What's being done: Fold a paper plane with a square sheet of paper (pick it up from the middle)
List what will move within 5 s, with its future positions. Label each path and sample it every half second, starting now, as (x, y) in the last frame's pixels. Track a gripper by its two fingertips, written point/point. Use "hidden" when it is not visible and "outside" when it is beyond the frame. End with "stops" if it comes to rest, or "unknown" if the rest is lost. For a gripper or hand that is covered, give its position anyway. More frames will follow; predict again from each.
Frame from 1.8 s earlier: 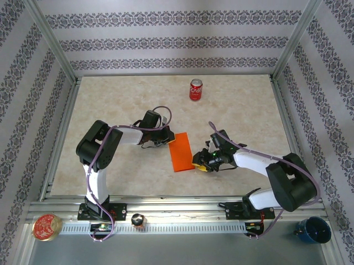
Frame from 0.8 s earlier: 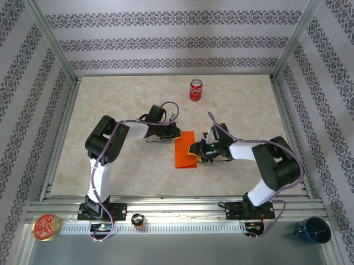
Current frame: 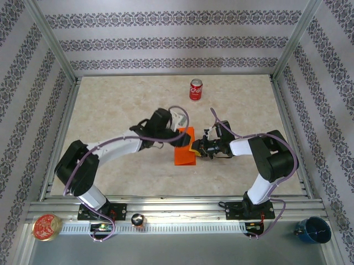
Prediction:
robot's left gripper: (183, 136)/(190, 139) (188, 155)/(195, 166) (188, 157)/(194, 166) (191, 159)/(192, 160) (191, 158)/(191, 158) (188, 153)/(188, 153) (189, 153)/(189, 153) (187, 151)/(188, 151) (183, 151)/(183, 151) stops
robot's right gripper: (189, 149)/(191, 151) (189, 148)/(190, 150) (189, 148)/(190, 150) (189, 147)/(191, 150) (195, 143)/(197, 147) (207, 147)/(208, 148) (196, 160)/(196, 161) stops

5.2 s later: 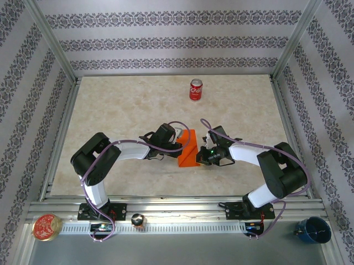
robot's right gripper: (196, 161)/(197, 161) (196, 161)/(197, 161) (196, 161)/(197, 161) (196, 161)/(197, 161) (196, 161)/(197, 161) (188, 148)/(188, 148) (187, 151)/(187, 152) (189, 152)/(189, 153) (191, 149)/(192, 150) (195, 148)/(196, 148) (202, 145)/(203, 145)

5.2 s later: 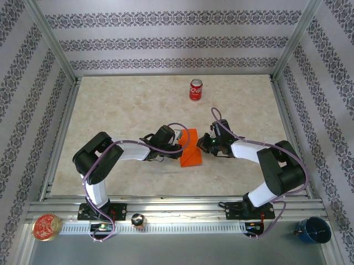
robot's left gripper: (181, 152)/(181, 152) (181, 152)/(181, 152) (183, 142)/(185, 143) (195, 153)/(195, 153) (192, 159)/(192, 159) (189, 161)/(190, 161) (184, 165)/(184, 165) (178, 165)/(179, 165) (187, 157)/(187, 157) stops
robot's right gripper: (197, 145)/(197, 145) (195, 148)/(196, 148) (195, 148)/(195, 148) (195, 148)/(195, 148) (195, 148)/(195, 148) (195, 148)/(195, 148) (195, 148)/(195, 148) (195, 148)/(195, 148) (195, 148)/(195, 148) (193, 149)/(193, 149) (193, 152)/(193, 152)

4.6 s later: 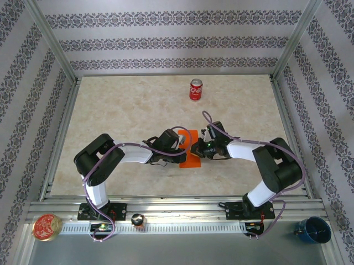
robot's left gripper: (185, 158)/(185, 158) (185, 158)/(185, 158) (185, 159)/(185, 159) (185, 157)/(185, 157) (192, 154)/(192, 154) (191, 155)/(191, 155) (187, 158)/(187, 158) (180, 165)/(180, 165) (177, 164)/(178, 164) (184, 159)/(184, 159) (184, 159)/(184, 159)

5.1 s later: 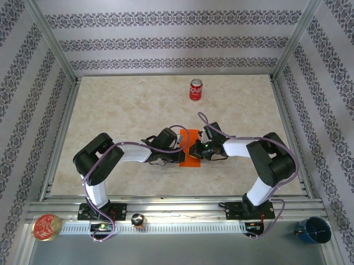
orange folded paper: (190, 148) (190, 148) (190, 149) (190, 149) (190, 149) (190, 149) (190, 150) (189, 150) (192, 148) (210, 140) (192, 146)
robot's left gripper: (184, 159)/(184, 159) (184, 159)/(184, 159) (186, 153)/(188, 153) (183, 152)/(184, 152) (183, 152)/(184, 152) (183, 153)/(184, 153) (184, 153)/(184, 153) (183, 153)/(184, 153) (175, 143)/(182, 143) (150, 139)/(160, 140) (138, 141)/(148, 140)
robot's right gripper: (189, 154)/(189, 154) (202, 143)/(202, 144) (198, 151)/(200, 153) (198, 158)/(201, 161) (194, 161)/(198, 164) (189, 152)/(195, 157) (193, 147)/(198, 152) (193, 146)/(195, 147) (195, 143)/(195, 143) (209, 126)/(210, 126) (191, 136)/(192, 136)

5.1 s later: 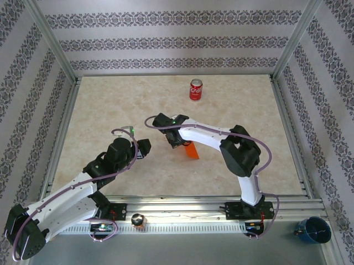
robot's left gripper: (137, 142)/(148, 141) (148, 147)/(156, 147) (166, 150)/(171, 149) (168, 151)/(173, 149) (168, 150)/(174, 147) (172, 148)/(176, 145) (174, 145)/(178, 143) (172, 147)/(177, 144) (174, 146)/(177, 144) (175, 147)/(175, 146) (174, 145)/(174, 145)
robot's right gripper: (182, 138)/(183, 138) (183, 138)/(188, 139) (194, 143)/(194, 143) (191, 145)/(191, 145) (191, 146)/(191, 146) (191, 145)/(191, 146) (191, 145)/(191, 146) (191, 145)/(191, 146) (191, 145)/(191, 146) (191, 145)/(191, 146) (192, 145)/(195, 146)

